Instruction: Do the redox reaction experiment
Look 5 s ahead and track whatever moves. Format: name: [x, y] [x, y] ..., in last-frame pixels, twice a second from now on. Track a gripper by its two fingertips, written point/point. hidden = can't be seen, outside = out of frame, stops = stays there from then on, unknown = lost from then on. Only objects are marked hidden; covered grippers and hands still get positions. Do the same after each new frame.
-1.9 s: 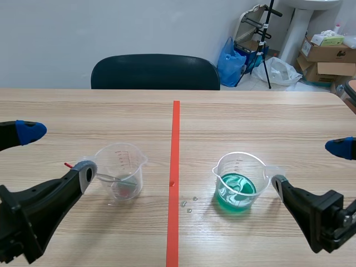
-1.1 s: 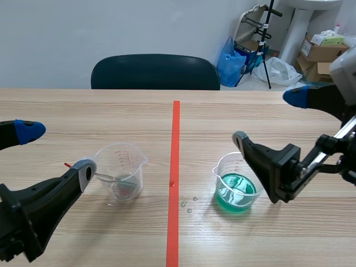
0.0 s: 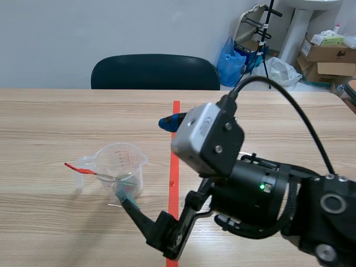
metal plate with red tab: [104, 176] [104, 176] [104, 176] [105, 175] [111, 167] [114, 158] [110, 150] [101, 124] [93, 102] [99, 93] [104, 88]
robot's right gripper: [124, 187]/[164, 125] [95, 189]/[136, 134] [83, 178]/[125, 126] [82, 168]/[126, 119] [102, 145]/[115, 131] [108, 138]/[109, 137] [103, 126]/[104, 125] [84, 88]/[85, 87] [73, 53]/[75, 52] [92, 44]/[94, 43] [91, 42]/[93, 41]

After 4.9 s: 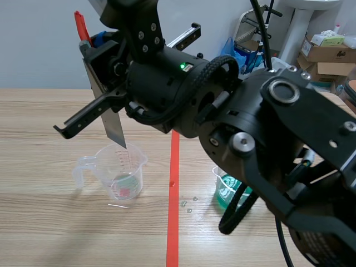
metal plate with red tab: [104, 88] [104, 88] [105, 88] [105, 88] [105, 88] [105, 88] [105, 88] [105, 88] [133, 95] [178, 96] [231, 98]
robot's right gripper: [91, 42]/[93, 41] [91, 42]/[93, 41] [91, 42]/[93, 41] [91, 42]/[93, 41] [91, 42]/[93, 41] [91, 42]/[93, 41] [91, 42]/[93, 41] [91, 42]/[93, 41] [128, 53]/[129, 52] [180, 53]/[181, 52] [246, 53]/[247, 53]

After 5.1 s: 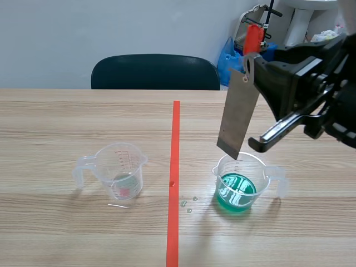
metal plate with red tab: [242, 99] [263, 111] stops
robot's right gripper: [256, 56]/[257, 55] [277, 71]/[278, 71] stops

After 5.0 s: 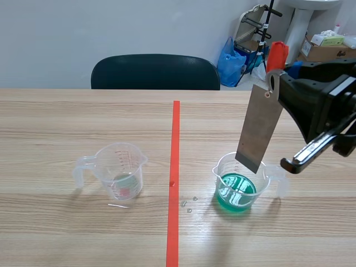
robot's left gripper: outside outside [97, 143]/[97, 143] [198, 155]/[198, 155] [227, 137]/[227, 137] [227, 137]/[227, 137] [177, 150]/[177, 150] [25, 201]/[25, 201] outside outside outside

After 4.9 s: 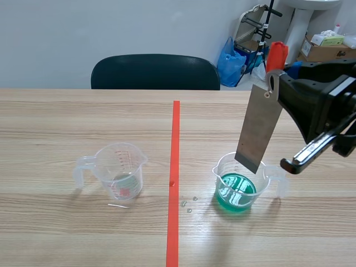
metal plate with red tab: [261, 112] [261, 112] [261, 112] [260, 115] [258, 117] [259, 117] [259, 117] [259, 116] [259, 113] [250, 130] [244, 151]
robot's right gripper: [277, 72]/[278, 71] [277, 72]/[278, 71] [277, 72]/[278, 71] [273, 76]/[274, 75] [273, 77]/[274, 76] [274, 76]/[275, 75] [274, 76]/[275, 75] [274, 76]/[275, 75] [274, 73]/[275, 72] [273, 95]/[274, 95] [253, 120]/[254, 120]

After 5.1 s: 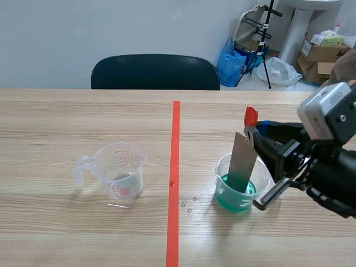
robot's right gripper: [252, 128]/[253, 127] [254, 135]/[255, 135] stops

